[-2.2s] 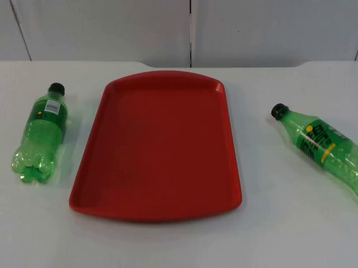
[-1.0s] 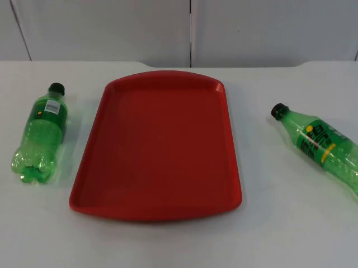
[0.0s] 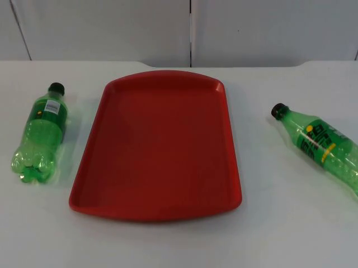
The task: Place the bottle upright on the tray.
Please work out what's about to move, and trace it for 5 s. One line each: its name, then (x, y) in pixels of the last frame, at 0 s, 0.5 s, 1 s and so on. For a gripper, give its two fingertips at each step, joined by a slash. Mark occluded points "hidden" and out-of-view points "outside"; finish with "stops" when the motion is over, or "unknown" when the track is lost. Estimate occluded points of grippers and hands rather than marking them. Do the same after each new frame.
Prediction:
green plastic soda bottle: (42, 135) (42, 135) (42, 135) (42, 135) (42, 135) (42, 135) (42, 135) (42, 135) (42, 135) (43, 130) (43, 125)
robot's left gripper: outside outside/(36, 7) outside/(47, 35) (12, 69)/(58, 66) (19, 76)/(65, 73) (22, 107)/(70, 105) (21, 110)/(67, 105) (28, 123)/(72, 118) (30, 126)/(73, 122) (39, 126)/(63, 124) (46, 126)/(70, 122)

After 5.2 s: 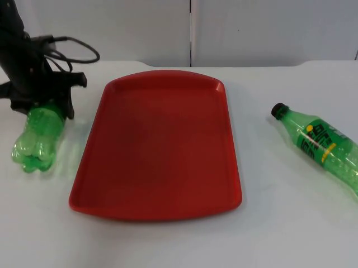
green plastic soda bottle: (44, 123) (52, 55) (70, 0) (122, 0) (142, 15) (150, 34) (149, 55) (149, 70) (149, 73) (148, 73) (146, 74)
robot's left gripper: (45, 119)/(69, 115) outside outside outside outside outside/(177, 8) (156, 32)/(173, 42) (155, 47)/(171, 57) (157, 54)/(173, 65) (160, 55)/(175, 67) (158, 55)/(179, 71)

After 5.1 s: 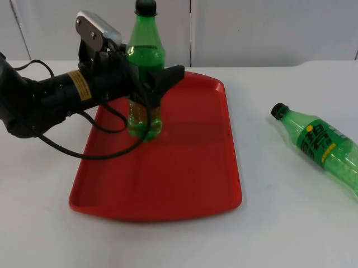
green plastic soda bottle: (145, 74) (142, 75) (139, 75) (136, 76) stops
robot's left gripper: (158, 55)/(179, 71) (146, 61)/(165, 77) (148, 64)/(167, 81) (144, 62)/(168, 84) (135, 81)/(152, 106) (84, 86)/(98, 106) (40, 8)/(57, 18) outside outside outside outside

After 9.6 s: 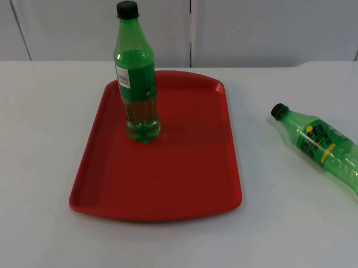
robot's right gripper: outside outside outside outside outside outside (342, 53)/outside (314, 87)/(353, 72) (305, 116)/(343, 101) (299, 141)/(336, 126) (293, 149)/(329, 135)

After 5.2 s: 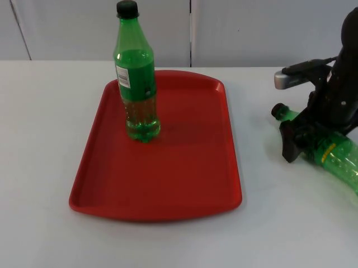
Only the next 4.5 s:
green plastic soda bottle: (327, 148) (327, 145) (327, 142) (327, 141) (325, 142) (324, 143) (324, 143) (325, 143) (331, 117) (336, 92)
robot's right gripper: (293, 155)/(328, 140) (297, 151)/(320, 141) (298, 141)/(319, 132) (292, 136)/(313, 127) (291, 142)/(312, 133) (292, 145)/(312, 136) (287, 153)/(314, 141) (293, 159)/(313, 150) (306, 156)/(326, 147) (309, 61)/(331, 53)

